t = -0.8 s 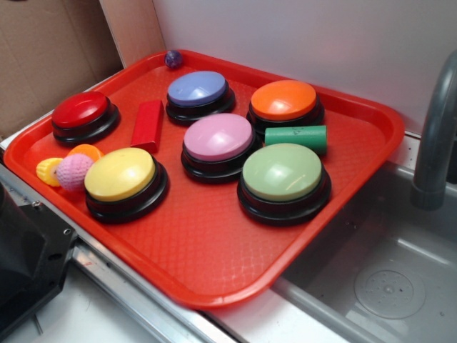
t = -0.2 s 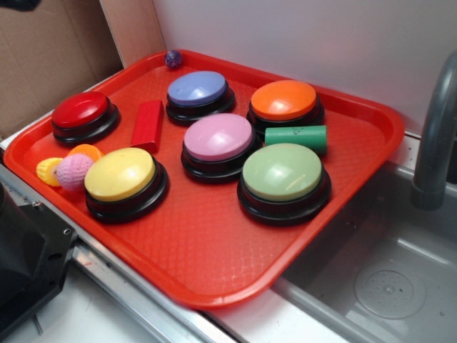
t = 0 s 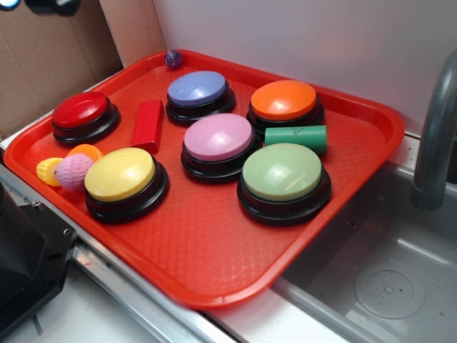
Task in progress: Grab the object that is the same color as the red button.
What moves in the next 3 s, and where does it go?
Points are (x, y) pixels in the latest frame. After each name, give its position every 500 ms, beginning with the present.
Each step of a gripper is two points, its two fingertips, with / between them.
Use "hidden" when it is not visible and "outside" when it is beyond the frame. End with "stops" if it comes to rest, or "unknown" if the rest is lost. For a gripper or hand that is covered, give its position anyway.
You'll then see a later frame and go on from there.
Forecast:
red rectangular block: (147, 126) (147, 126) (147, 126) (147, 126) (147, 126) (140, 121) (126, 84)
robot's right gripper: (8, 11)/(55, 17) (54, 50)/(108, 40) (105, 103)/(156, 91) (126, 136)/(174, 126) (136, 145)/(177, 132) (133, 140)/(166, 131) (131, 97)/(164, 97)

